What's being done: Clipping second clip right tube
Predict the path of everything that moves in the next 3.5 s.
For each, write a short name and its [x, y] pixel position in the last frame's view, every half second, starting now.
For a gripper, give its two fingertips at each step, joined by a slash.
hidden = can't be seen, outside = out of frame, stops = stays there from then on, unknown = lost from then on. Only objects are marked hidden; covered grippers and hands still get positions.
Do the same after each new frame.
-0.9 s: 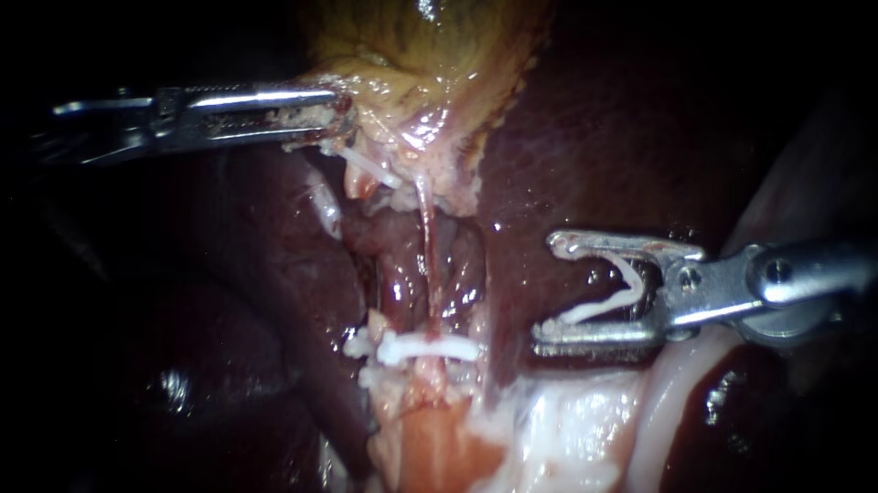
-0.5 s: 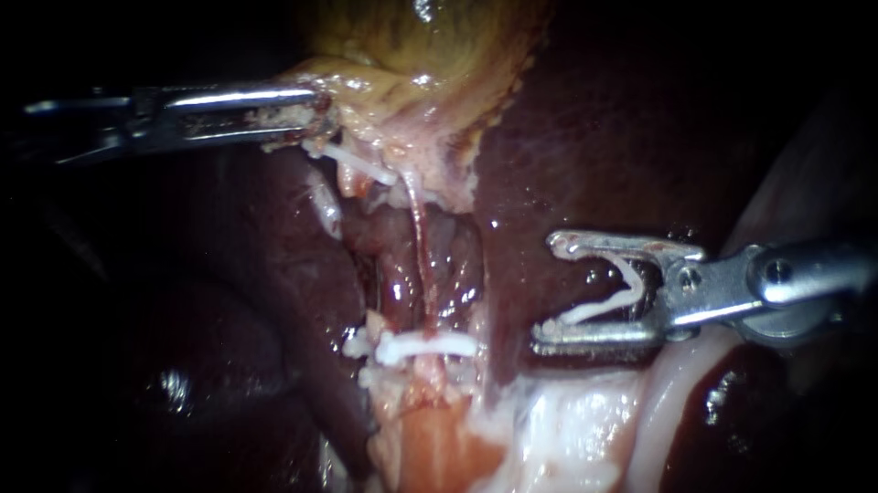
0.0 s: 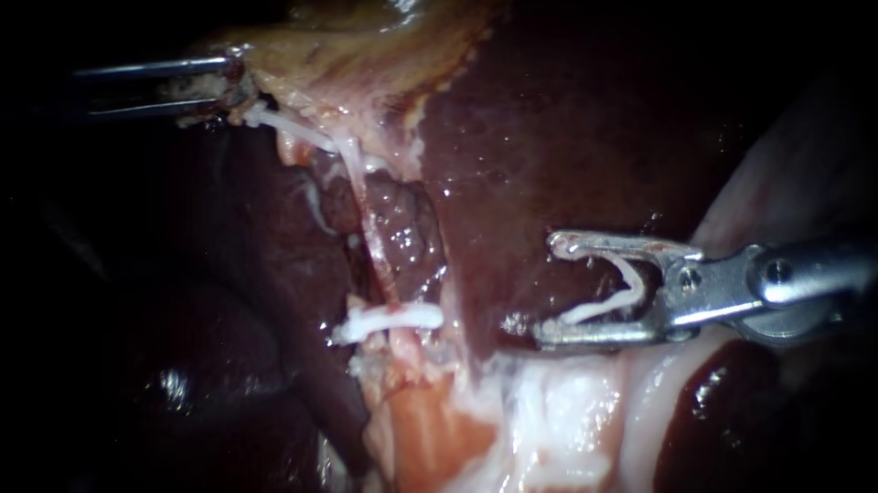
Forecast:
white surgical clip: [601, 288] [580, 282] [497, 285] [421, 286] [384, 305] [376, 328] [369, 337] [372, 340]
right gripper: [551, 242]/[535, 340] [530, 237]/[512, 334] [447, 249]/[433, 337] [376, 254]/[356, 337] [336, 278]/[324, 358] [318, 306]/[317, 386] [309, 332]/[310, 371] [313, 340]/[315, 370]

